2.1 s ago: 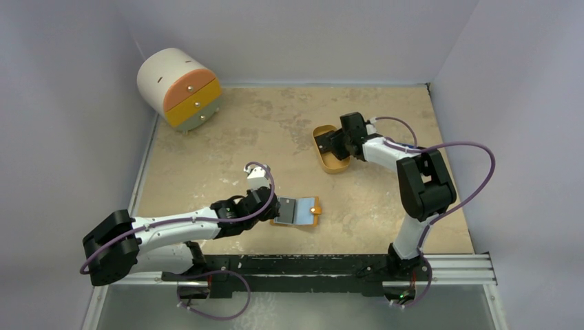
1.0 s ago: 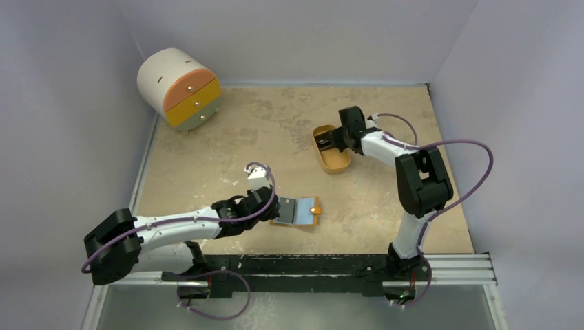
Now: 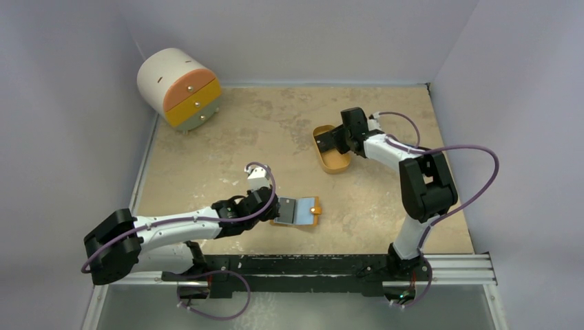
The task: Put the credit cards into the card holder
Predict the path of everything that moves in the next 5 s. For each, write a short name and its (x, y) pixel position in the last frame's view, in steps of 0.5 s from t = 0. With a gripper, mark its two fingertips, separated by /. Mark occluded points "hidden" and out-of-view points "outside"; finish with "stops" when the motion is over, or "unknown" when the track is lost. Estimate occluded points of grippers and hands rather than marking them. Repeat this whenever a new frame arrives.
robot's right gripper: (331, 135)/(336, 144) (328, 140)/(335, 153) (326, 139)/(331, 148) (329, 142)/(331, 147) (329, 143)/(335, 154) (329, 140)/(335, 151) (332, 146)/(336, 153) (331, 145)/(337, 155) (329, 141)/(337, 152) (333, 153)/(337, 158) (333, 141)/(340, 148)

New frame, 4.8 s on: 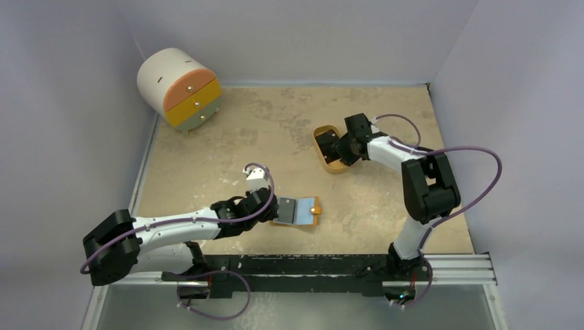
orange oval tray: (333, 149) (334, 150) (341, 151) (344, 153) (345, 154) (345, 157) (344, 166) (338, 174) (334, 173) stops
black credit card: (331, 150) (334, 152) (341, 153) (344, 154) (346, 155) (346, 158) (346, 168) (341, 178) hidden hidden (336, 176)
robot's left gripper: (277, 205)/(278, 205) (277, 199)/(277, 199) (277, 192)/(278, 192) (286, 168)/(287, 168) (265, 178)/(266, 178) (260, 185)/(261, 185) (258, 190)/(259, 189) (258, 194)/(259, 194) stops
robot's right gripper: (334, 151)/(341, 159) (330, 140)/(339, 146) (346, 157)/(357, 162) (347, 136)/(360, 140) (315, 139)/(329, 137) (319, 146)/(327, 144) (321, 157)/(321, 157) (314, 172)/(314, 172) (308, 177)/(310, 173) (309, 162)/(320, 156) (321, 173)/(333, 181)

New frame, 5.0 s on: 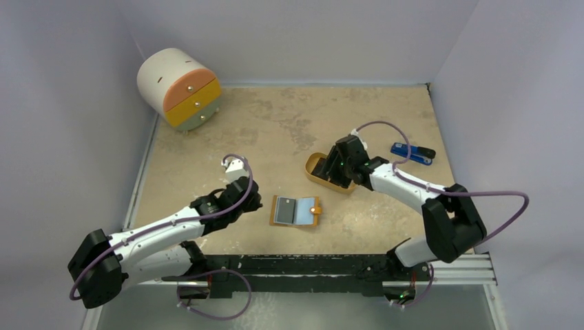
black credit card: (336, 176) (336, 176) (336, 176) (336, 176) (336, 176) (337, 176) (338, 176) (335, 182) (336, 193) (338, 200) (334, 206)
robot's left gripper: (259, 196)/(259, 196) (259, 197)/(259, 197) (259, 198)/(260, 198) (259, 199)/(260, 198) (260, 199)/(261, 199) (261, 198)/(262, 198) (261, 199)/(262, 198) (264, 195)/(273, 194) (301, 207)/(309, 209) (298, 210)/(308, 213) (302, 209)/(303, 210)
robot's right gripper: (319, 172)/(332, 179) (324, 169)/(335, 179) (324, 167)/(332, 175) (327, 170)/(330, 173) (334, 172)/(336, 175) (336, 169)/(336, 169) (334, 165)/(334, 165) (337, 154)/(337, 154) (343, 194)/(343, 194) (343, 197)/(343, 197) (339, 202)/(339, 202)

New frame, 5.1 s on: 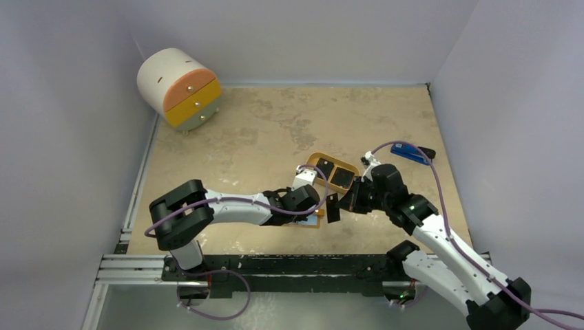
black credit card: (333, 208) (323, 222) (322, 228) (323, 228) (323, 228) (321, 227) (315, 222) (308, 218) (296, 215) (294, 217) (298, 213)
robot's left gripper: (302, 209)/(303, 210) (301, 209)/(302, 209) (300, 209)/(301, 209) (300, 209)/(301, 209) (300, 209)/(301, 209) (300, 209)/(301, 209) (296, 209)/(298, 210) (287, 199)/(291, 200) (271, 199)/(276, 199) (279, 202)/(283, 202) (280, 207)/(281, 207)
robot's right gripper: (337, 204)/(337, 204) (324, 220)/(324, 220) (326, 222)/(326, 222) (327, 222)/(327, 222) (327, 222)/(327, 222) (325, 222)/(325, 222) (320, 216)/(320, 216) (313, 213)/(313, 213) (299, 210)/(299, 210) stops

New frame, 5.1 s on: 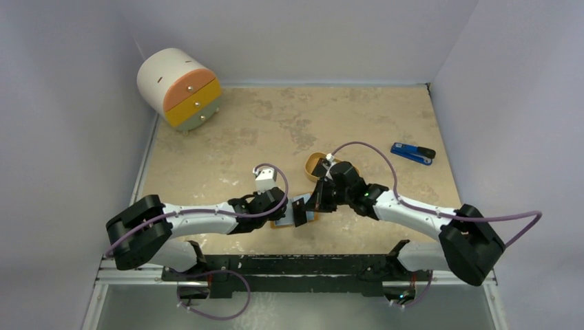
black credit card: (299, 212) (301, 208) (296, 207) (300, 209) (298, 209) (297, 210) (295, 211) (291, 210) (288, 210) (285, 212) (283, 213)
robot's left gripper: (280, 207)/(281, 207) (280, 207)/(281, 207) (279, 208)/(280, 208) (279, 208)/(279, 208) (279, 208)/(279, 208) (279, 208)/(279, 208) (277, 209)/(278, 209) (274, 210)/(275, 210) (270, 211)/(272, 211) (260, 212)/(262, 212) (261, 214)/(262, 214)
robot's right gripper: (304, 208)/(304, 208) (305, 205)/(305, 205) (300, 203)/(300, 203) (305, 204)/(305, 204) (302, 204)/(302, 204) (300, 204)/(300, 204) (299, 206)/(299, 206) (296, 206)/(296, 206) (291, 207)/(291, 207) (289, 206)/(295, 207) (285, 207)/(291, 208)

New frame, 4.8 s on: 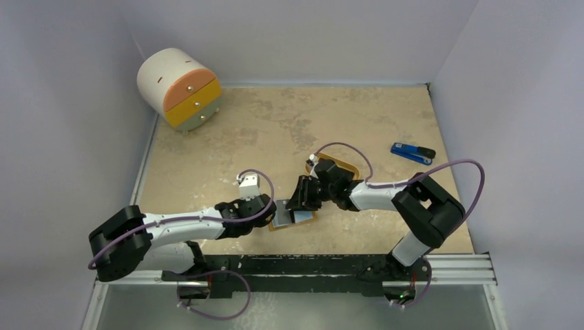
black credit card: (284, 212) (282, 214) (280, 213) (280, 213) (280, 213) (280, 213) (281, 213) (281, 213) (276, 214) (269, 216) (268, 216)
orange card holder with blue sleeves: (292, 212) (291, 213) (290, 213) (290, 212) (290, 212) (290, 212) (291, 212) (291, 212) (285, 213) (277, 213) (272, 214)
robot's left gripper: (260, 214)/(261, 214) (263, 213)/(264, 213) (262, 212)/(263, 212) (270, 204)/(271, 204) (281, 207)/(281, 207) (279, 208)/(280, 208) (280, 208)/(280, 208) (280, 208)/(281, 208) (275, 209)/(276, 209) (253, 208)/(254, 208) (246, 216)/(247, 216)
robot's right gripper: (286, 207)/(293, 208) (281, 207)/(287, 208) (285, 206)/(293, 207) (308, 200)/(320, 199) (303, 203)/(317, 200) (299, 210)/(317, 205) (309, 205)/(318, 204) (315, 206)/(315, 206) (314, 205)/(314, 205) (295, 202)/(295, 202) (285, 201)/(285, 201)

